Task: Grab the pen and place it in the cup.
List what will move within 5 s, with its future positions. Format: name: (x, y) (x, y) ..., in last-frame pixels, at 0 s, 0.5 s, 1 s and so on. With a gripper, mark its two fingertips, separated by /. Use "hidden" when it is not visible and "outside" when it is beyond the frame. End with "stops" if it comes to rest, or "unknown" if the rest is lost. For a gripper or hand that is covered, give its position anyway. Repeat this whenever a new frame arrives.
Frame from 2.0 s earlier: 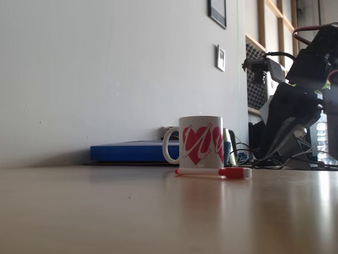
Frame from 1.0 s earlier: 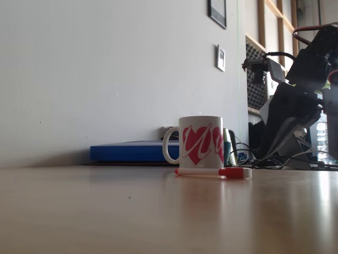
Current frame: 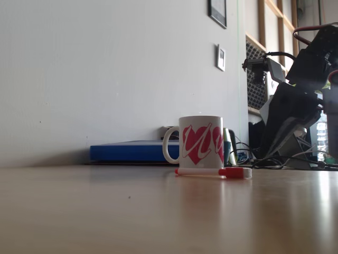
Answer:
gripper: (261, 155)/(261, 155) (261, 155)/(261, 155) (258, 145)/(258, 145) (225, 117)/(225, 117) (187, 115)/(188, 115) (192, 147)/(197, 147) (201, 163)/(206, 162) (192, 164)/(197, 163) (197, 176)/(201, 174) (200, 180)/(205, 178) (199, 182)/(204, 180)

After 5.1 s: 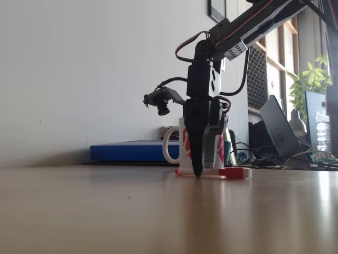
red and white marker pen: (213, 173) (212, 172) (216, 172) (196, 111) (205, 73) (210, 69) (204, 78) (202, 81) (198, 83) (191, 89) (194, 91)
gripper: (199, 182)/(204, 180) (200, 180)/(201, 180) (202, 177)/(203, 177) (179, 107)/(180, 107) (194, 63)/(196, 64) (206, 56)/(207, 56) (197, 75)/(199, 75) (197, 77)/(199, 77) (196, 76)/(197, 76) (183, 85)/(185, 85) (188, 85)/(190, 85)

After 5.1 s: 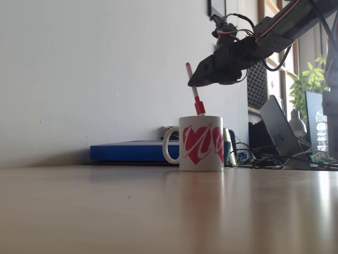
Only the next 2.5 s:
red and white marker pen: (195, 91) (196, 89) (197, 104) (199, 120) (202, 129) (205, 138)

